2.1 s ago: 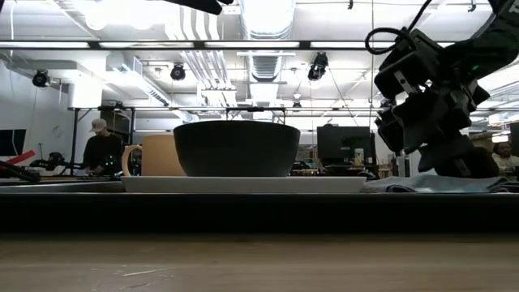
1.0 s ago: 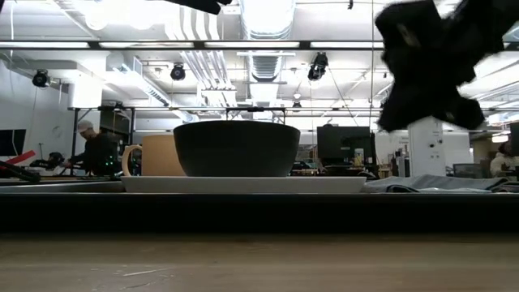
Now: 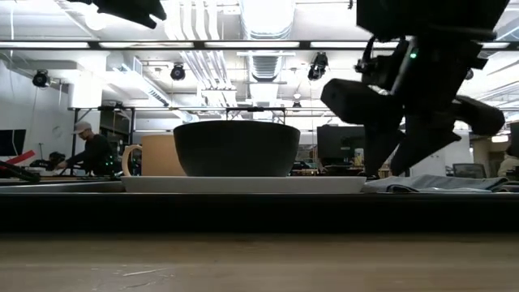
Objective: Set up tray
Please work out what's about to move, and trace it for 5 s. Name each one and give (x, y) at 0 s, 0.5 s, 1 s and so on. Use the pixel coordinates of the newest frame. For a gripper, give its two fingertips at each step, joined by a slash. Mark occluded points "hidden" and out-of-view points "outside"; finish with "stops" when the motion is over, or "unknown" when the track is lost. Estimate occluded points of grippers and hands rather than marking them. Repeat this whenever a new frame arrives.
robot's left gripper: (157, 23)/(168, 17) (157, 24)/(167, 18) (156, 25)/(166, 20) (156, 27)/(165, 21) (156, 27)/(165, 22) (156, 27)/(165, 22) (156, 27)/(165, 22) (154, 33)/(162, 28) (134, 50)/(146, 36) (78, 74)/(95, 57) outside
robot's right gripper: (369, 170)/(388, 171) (371, 188)/(386, 189) (379, 190)/(382, 190) (370, 173)/(371, 173) (350, 175)/(351, 175) (351, 191)/(354, 191) (354, 176)/(364, 176) (347, 112)/(353, 110) (367, 95)/(370, 93) (382, 89)/(384, 86) (392, 98)/(392, 94)

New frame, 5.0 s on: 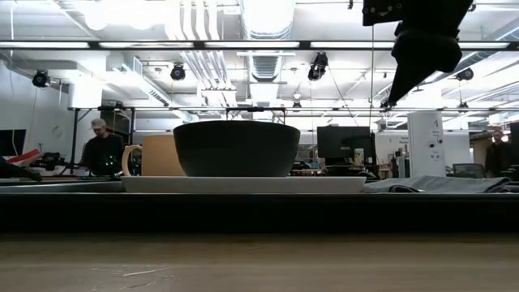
teal-handled spoon: hidden hidden hidden hidden hidden hidden hidden hidden (105, 42) (207, 26) (234, 37)
robot's left gripper: outside outside outside outside outside outside outside outside (79, 28)/(79, 28) (211, 8)/(211, 8) (226, 19)/(226, 19)
robot's right gripper: (392, 98)/(392, 94) (397, 101)/(397, 98) (400, 104)/(400, 100) (401, 104)/(401, 101) (409, 108)/(409, 105) (410, 108)/(409, 105) (410, 108)/(410, 105) (412, 106)/(412, 103) (376, 59)/(379, 63) (341, 34)/(349, 45) (291, 43)/(303, 58)

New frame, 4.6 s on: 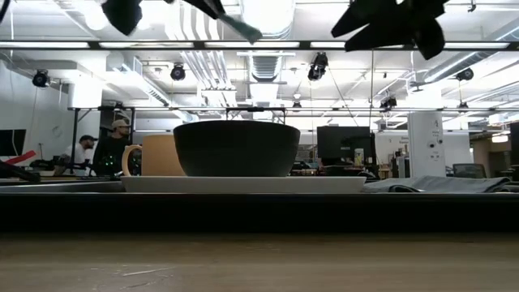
teal-handled spoon: (232, 22) (235, 40) (238, 55) (240, 55) (251, 48) (258, 45) (259, 49) (284, 26) (319, 50) (359, 105) (399, 160)
robot's left gripper: (217, 13)/(217, 13) (227, 14)/(227, 14) (226, 34)/(226, 34) (228, 32)/(228, 32) (239, 21)/(239, 21) (239, 25)/(239, 25) (238, 24)/(238, 24) outside/(227, 10) outside (153, 0)/(154, 7) outside/(155, 4)
robot's right gripper: (334, 36)/(344, 47) (267, 39)/(278, 56) (245, 42)/(255, 57) (242, 38)/(249, 51) (241, 42)/(247, 53) (245, 39)/(249, 46) (247, 44)/(247, 44) (264, 14)/(265, 14) (353, 58)/(354, 58) (397, 133)/(398, 133) (396, 170)/(396, 170)

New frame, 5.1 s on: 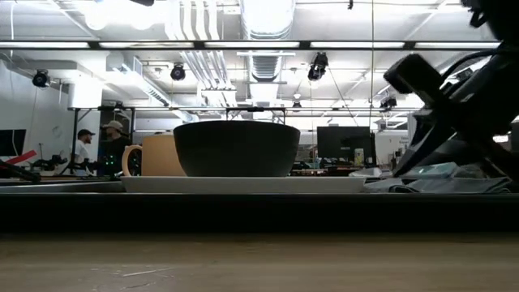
teal-handled spoon: (407, 171) (410, 186) (418, 187) hidden hidden hidden hidden hidden (419, 87) (404, 137) (420, 165)
robot's left gripper: outside/(155, 3) (153, 1)/(154, 4) (150, 8)/(149, 10) (151, 7)/(149, 9) (152, 4)/(152, 2) (152, 4)/(152, 2) (152, 4)/(152, 2) (152, 4)/(152, 2) (152, 5)/(152, 3) (153, 4)/(153, 2) (150, 9)/(150, 7)
robot's right gripper: (397, 178)/(397, 178) (397, 199)/(398, 200) (396, 179)/(409, 190) (404, 133)/(415, 142) (423, 145)/(435, 146) (435, 170)/(450, 170) (422, 188)/(436, 187) (437, 196)/(441, 196) (395, 110)/(397, 110) (376, 137)/(378, 137) (402, 177)/(404, 176)

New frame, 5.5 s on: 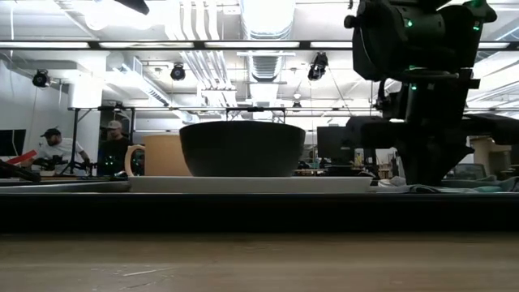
robot's left gripper: (150, 11)/(149, 10) (148, 12)/(147, 11) (132, 21)/(133, 21) (141, 10)/(146, 11) (175, 20)/(169, 11) (128, 12)/outside (92, 18)/outside (75, 21)/(43, 3) (63, 6)/outside outside (90, 17)/outside
robot's right gripper: (417, 195)/(420, 195) (407, 182)/(425, 180) (388, 77)/(403, 78) (404, 42)/(413, 48) outside outside outside outside outside outside outside

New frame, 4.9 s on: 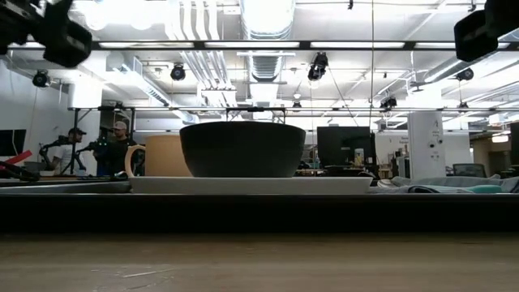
robot's left gripper: outside (98, 25)/(77, 7) (113, 47)/(100, 34) (102, 38)/(83, 22) outside outside (104, 52)/(85, 36) (114, 69)/(101, 55) (122, 86)/(115, 74) (122, 93)/(115, 82) (122, 100)/(115, 91)
robot's right gripper: outside outside outside outside/(485, 4) outside outside (461, 33)/(451, 42) (435, 72)/(430, 78) (434, 87)/(430, 92) (429, 79)/(425, 84) (435, 80)/(432, 84)

